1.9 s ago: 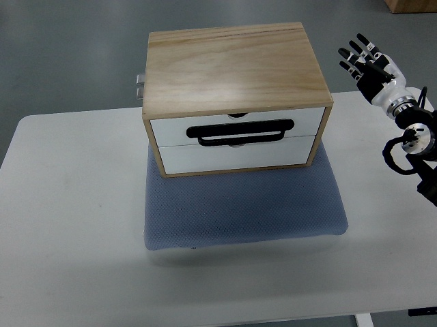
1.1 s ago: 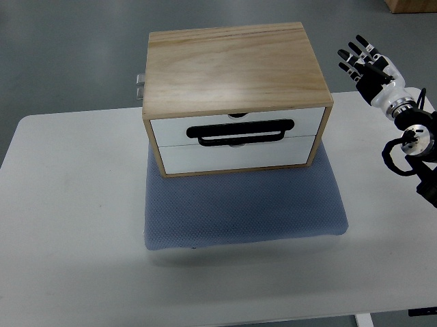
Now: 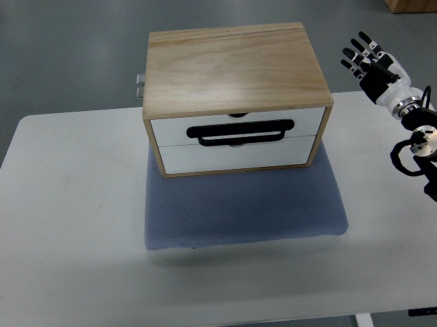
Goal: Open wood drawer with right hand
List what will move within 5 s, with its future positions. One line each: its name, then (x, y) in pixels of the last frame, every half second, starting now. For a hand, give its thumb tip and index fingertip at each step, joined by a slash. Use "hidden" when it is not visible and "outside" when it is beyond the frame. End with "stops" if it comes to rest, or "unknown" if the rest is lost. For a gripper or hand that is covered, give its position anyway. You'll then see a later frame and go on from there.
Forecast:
white-fronted wooden drawer with black handle: (238, 127) (238, 127) (238, 127) (238, 127) (238, 127) (238, 127) (238, 127) (238, 127) (238, 127) (238, 132) (239, 140)
right robot hand: (362, 64)/(361, 33) (374, 53)/(373, 20) (389, 27)/(383, 0) (382, 0)/(379, 0) (298, 15)/(276, 0) (285, 101)/(241, 60) (274, 142)/(229, 100) (260, 159)/(220, 120) (256, 170)/(220, 132) (259, 179)/(223, 142) (266, 197)/(224, 162)

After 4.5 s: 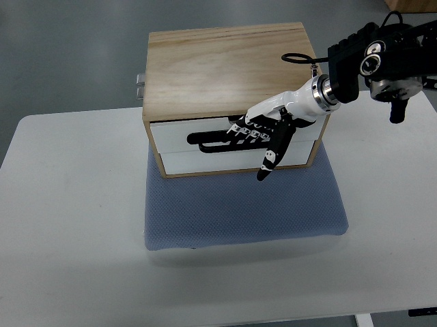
white-fronted wooden drawer with black handle: (238, 132) (239, 140) (240, 148) (240, 150) (240, 148) (239, 146) (238, 145) (240, 144) (242, 149) stops
right robot hand: (259, 179)/(223, 142) (266, 197)/(224, 162) (273, 215)/(224, 182) (274, 220)/(224, 186) (271, 215)/(222, 180) (268, 212)/(220, 175) (264, 211)/(215, 173) (260, 205)/(212, 164) (266, 218)/(213, 178) (274, 217)/(215, 179) outside

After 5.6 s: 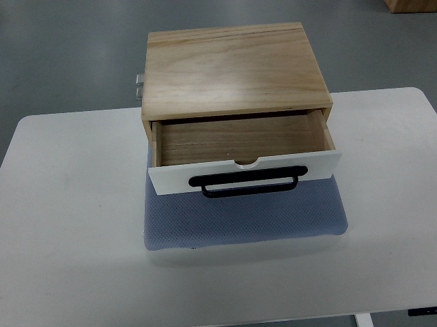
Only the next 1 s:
robot's right hand: outside outside (371, 6)

